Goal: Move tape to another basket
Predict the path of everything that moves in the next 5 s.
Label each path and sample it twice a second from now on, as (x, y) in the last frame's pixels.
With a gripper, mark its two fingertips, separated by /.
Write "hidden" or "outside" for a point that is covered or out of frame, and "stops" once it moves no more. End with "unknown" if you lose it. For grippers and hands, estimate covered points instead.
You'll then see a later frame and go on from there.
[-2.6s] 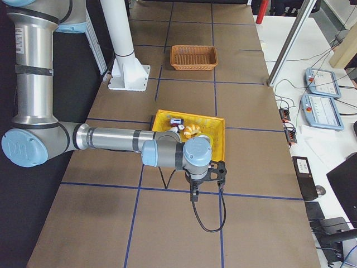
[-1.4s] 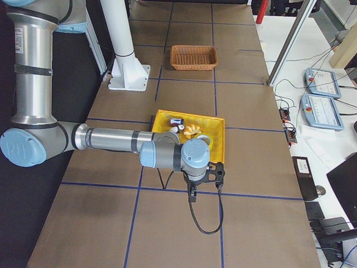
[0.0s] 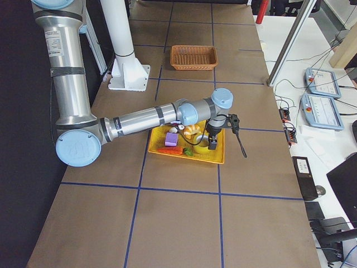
yellow tape roll: (202, 143) (202, 143) (202, 143) (202, 143) (202, 143) (202, 143) (208, 129) (213, 112) (209, 86) (204, 57) (194, 41)
robot's left gripper: outside outside outside outside outside outside outside outside (206, 8)/(204, 10) (200, 18)/(200, 17) (193, 22)/(194, 16)
robot's right gripper: (209, 133)/(210, 149) (208, 135)/(209, 150) (205, 139)/(205, 153) (202, 142)/(203, 156) (201, 146)/(201, 157) (202, 150)/(202, 153) (209, 136)/(209, 139) (213, 105)/(213, 108) (209, 75)/(209, 78) (202, 57)/(202, 61) (190, 44)/(190, 47)

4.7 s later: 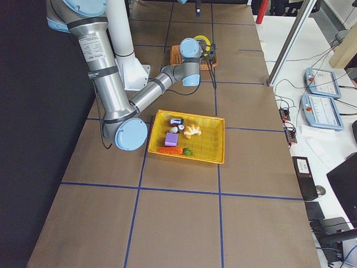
yellow tape roll: (201, 45) (189, 37) (177, 29) (172, 26) (169, 24) (168, 22) (168, 21) (169, 20) (172, 21) (176, 23) (180, 25)
robot's left gripper: (197, 20)/(197, 17) (189, 24)/(191, 15) (180, 20)/(184, 7) (177, 19)/(182, 4) (176, 19)/(181, 5) (174, 20)/(180, 6) (173, 21)/(179, 7) (173, 18)/(176, 12) (174, 14)/(174, 14) (177, 12)/(177, 12) (183, 19)/(183, 19)
robot's right gripper: (197, 51)/(197, 54) (185, 40)/(185, 44) (178, 35)/(178, 39) (170, 33)/(170, 36) (169, 30)/(169, 33) (169, 30)/(169, 33) (169, 28)/(169, 31) (168, 26)/(168, 33) (167, 22)/(168, 37) (170, 24)/(171, 39) (188, 35)/(190, 50)

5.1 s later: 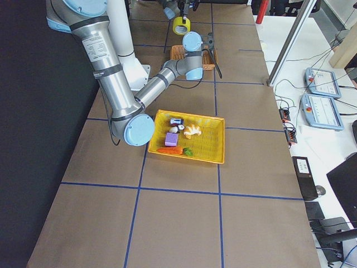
yellow tape roll: (181, 26) (186, 34) (192, 43) (195, 50) (194, 54) (194, 58) stops
robot's left gripper: (184, 24)/(184, 24) (189, 38)/(189, 38) (194, 46)/(194, 46) (195, 57)/(195, 57) (195, 55)/(195, 58) (201, 37)/(199, 43) (208, 17)/(205, 22) (208, 2)/(205, 6) outside/(203, 2) outside outside
robot's right gripper: (193, 39)/(195, 55) (206, 64)/(208, 80) (214, 97)/(217, 110) (212, 118)/(216, 132) (213, 125)/(216, 140) (210, 135)/(215, 150) (197, 152)/(201, 170) (192, 162)/(195, 181) (196, 162)/(198, 182) stops

